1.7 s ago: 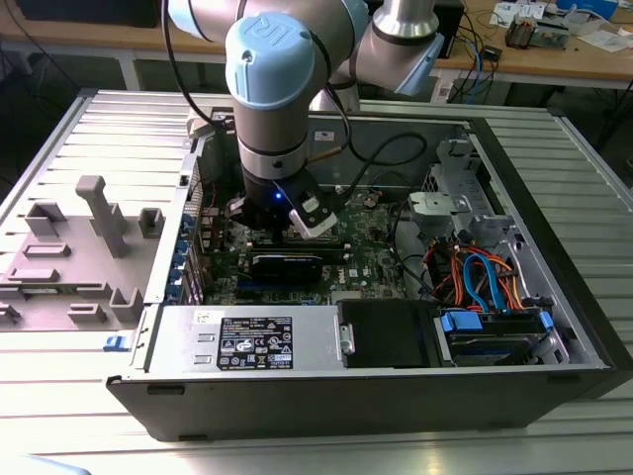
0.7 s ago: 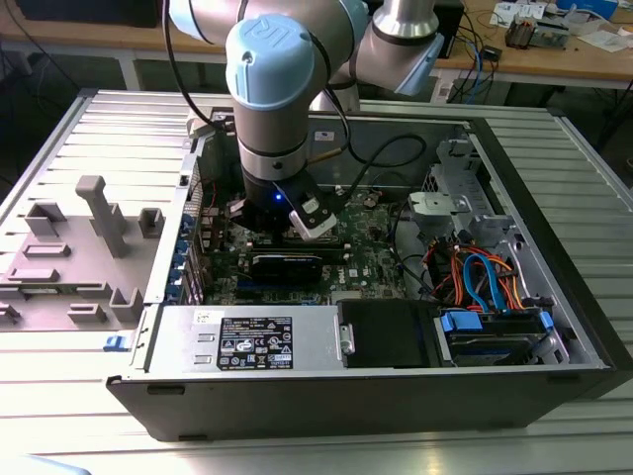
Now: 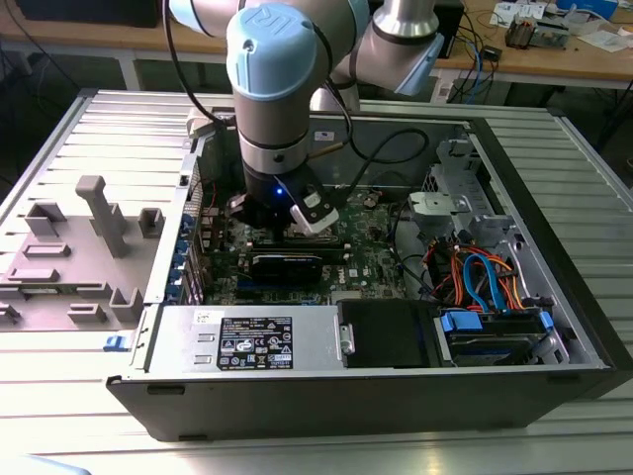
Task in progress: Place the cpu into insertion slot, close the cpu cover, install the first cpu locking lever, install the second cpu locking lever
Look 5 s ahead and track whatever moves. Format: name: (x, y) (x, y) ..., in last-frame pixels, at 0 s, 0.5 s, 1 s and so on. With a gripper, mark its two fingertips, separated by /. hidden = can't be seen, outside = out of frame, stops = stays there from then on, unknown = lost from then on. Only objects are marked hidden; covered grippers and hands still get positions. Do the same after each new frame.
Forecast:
gripper: (279, 237)/(279, 237) (283, 237)/(282, 237) (285, 238)/(284, 238) (287, 239)/(286, 239) (288, 238)/(288, 238) (290, 234)/(289, 234) (292, 233)/(291, 233) (296, 230)/(295, 230) (298, 227)/(297, 227) (300, 224)/(299, 224) (302, 220)/(301, 220)

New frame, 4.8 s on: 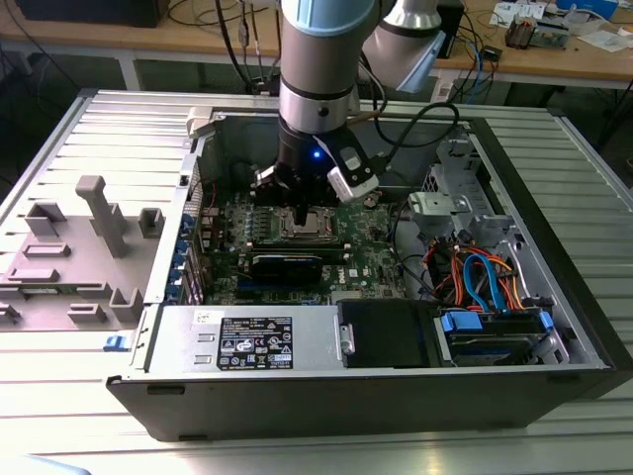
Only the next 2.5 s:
gripper: (301, 221)/(301, 221) (302, 218)/(302, 218) (302, 217)/(302, 217) (303, 217)/(302, 217) (307, 217)/(307, 217) (310, 212)/(310, 212)

